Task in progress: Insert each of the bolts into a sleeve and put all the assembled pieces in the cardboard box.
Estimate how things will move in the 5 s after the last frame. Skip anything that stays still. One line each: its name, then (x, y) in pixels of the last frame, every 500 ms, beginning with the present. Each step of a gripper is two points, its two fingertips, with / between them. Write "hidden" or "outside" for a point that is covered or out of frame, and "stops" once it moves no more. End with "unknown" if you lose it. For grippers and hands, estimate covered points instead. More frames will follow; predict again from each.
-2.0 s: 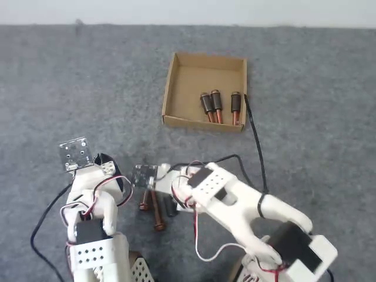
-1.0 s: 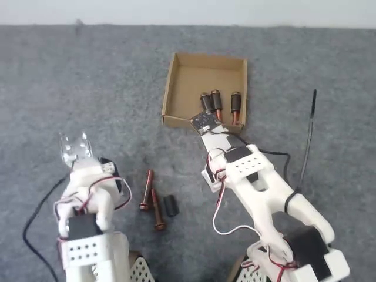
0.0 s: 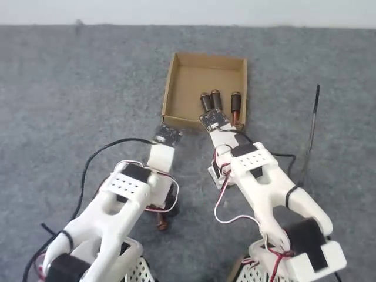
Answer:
copper bolt: hidden (147, 190) hidden (126, 182) (119, 171) hidden hidden hidden hidden hidden hidden
copper bolt: (159, 210) (156, 209) (152, 210) stops
left gripper: (148, 192)/(167, 199) (143, 194)/(155, 199) (133, 190)/(140, 193) (118, 183)/(126, 186) (110, 171)/(119, 174) (115, 179)/(124, 182) (120, 186)/(130, 189) (124, 191)/(133, 194) (124, 193)/(134, 196) (122, 189)/(130, 192) (115, 180)/(125, 182)

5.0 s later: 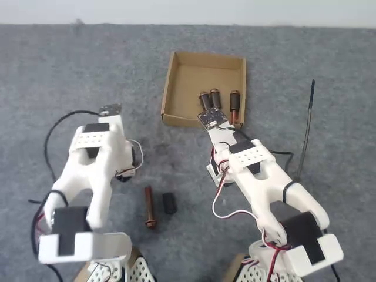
copper bolt: hidden hidden hidden hidden (112, 159) (114, 155) (114, 152) (114, 151) (114, 151) (113, 151) (109, 151)
left gripper: (115, 180)/(125, 182) (114, 178)/(123, 179) (113, 176)/(121, 177) (111, 171)/(120, 170) (109, 167)/(118, 166) (104, 161)/(115, 157) (102, 156)/(114, 149) (102, 157)/(117, 148) (103, 160)/(120, 148) (103, 162)/(122, 148) (100, 161)/(115, 148)

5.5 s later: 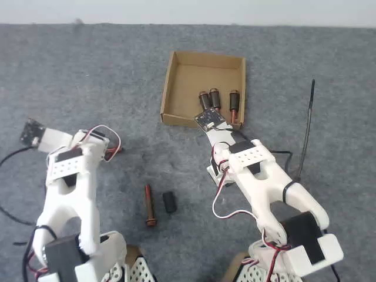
copper bolt: (106, 151) (105, 151) (103, 159) (103, 157) (109, 156) (116, 147) stops
black sleeve: hidden hidden hidden hidden hidden hidden hidden (206, 104) (194, 110) (180, 119) (174, 130)
left gripper: (96, 160)/(108, 148) (94, 160)/(99, 147) (93, 160)/(98, 152) (93, 158)/(98, 150) (102, 153)/(109, 147) (112, 143)/(119, 141) stops
right gripper: (220, 170)/(231, 165) (220, 170)/(231, 165) (220, 170)/(231, 165) (220, 170)/(231, 165) (220, 170)/(231, 165) (218, 163)/(230, 158) (209, 137)/(221, 132) (200, 111)/(213, 106) (187, 112)/(200, 106) (173, 120)/(185, 113) (167, 131)/(180, 124)

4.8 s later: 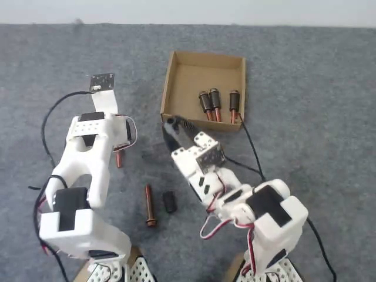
copper bolt: (117, 150) (117, 150) (119, 144) (135, 112) (156, 103) (174, 110) (182, 118) (185, 122) (185, 125) (186, 132) (188, 140)
black sleeve: (172, 123) (179, 140) (184, 153) (184, 153) (184, 153) (184, 153) hidden hidden hidden hidden (191, 151)
left gripper: (113, 145)/(121, 143) (113, 145)/(121, 143) (114, 138)/(122, 137) (131, 107)/(138, 106) (152, 98)/(160, 97) (169, 105)/(179, 105) (177, 114)/(187, 115) (179, 117)/(189, 119) (179, 121)/(189, 123) (180, 127)/(190, 130) (182, 135)/(193, 138)
right gripper: (164, 124)/(177, 117) (171, 141)/(184, 134) (176, 155)/(189, 148) (176, 155)/(189, 148) (176, 155)/(189, 148) (177, 155)/(190, 148) (178, 155)/(191, 146) (179, 155)/(192, 146) (179, 155)/(192, 146) (179, 155)/(192, 147) (183, 154)/(196, 145)

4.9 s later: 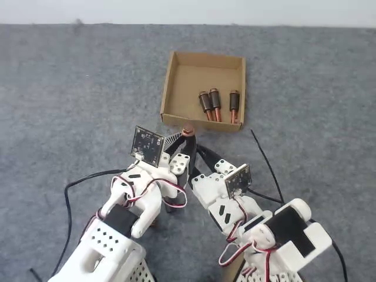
copper bolt: (189, 138) (188, 147) (190, 149) (192, 150) (193, 150) (193, 150) (202, 145) (211, 130) (216, 109) (224, 92) (225, 102)
black sleeve: (192, 150) (191, 151) (191, 151) (192, 150) (193, 150) (193, 150) (202, 144) (211, 129) (215, 107) (224, 88) (224, 98)
left gripper: (182, 133)/(193, 136) (182, 143)/(192, 146) (180, 141)/(195, 147) (176, 139)/(199, 149) (173, 129)/(183, 132) (141, 118)/(146, 117) (100, 136)/(105, 135) (91, 155)/(96, 154) (95, 157)/(101, 155) stops
right gripper: (183, 154)/(196, 145) (182, 155)/(196, 146) (183, 155)/(197, 146) (184, 155)/(199, 144) (184, 155)/(199, 144) (184, 155)/(199, 144) (192, 149)/(208, 139) (201, 134)/(218, 125) (206, 111)/(223, 104) (215, 89)/(230, 83) (216, 98)/(231, 95)

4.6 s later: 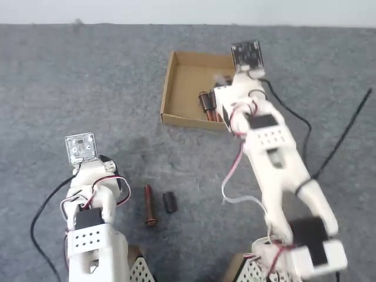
copper bolt: (226, 88) (225, 106) (226, 106) (225, 106) (224, 106) (224, 106) hidden (224, 106) stops
black sleeve: (226, 84) (224, 101) (224, 103) (224, 103) (223, 103) (223, 103) hidden (223, 103) stops
right gripper: (217, 84)/(231, 79) (216, 102)/(231, 99) (217, 103)/(231, 101) (216, 100)/(233, 98) (219, 83)/(236, 80) (222, 82)/(239, 79) (219, 123)/(234, 120) (203, 162)/(217, 155) (179, 186)/(192, 175) (164, 202)/(176, 190) (163, 207)/(173, 197)

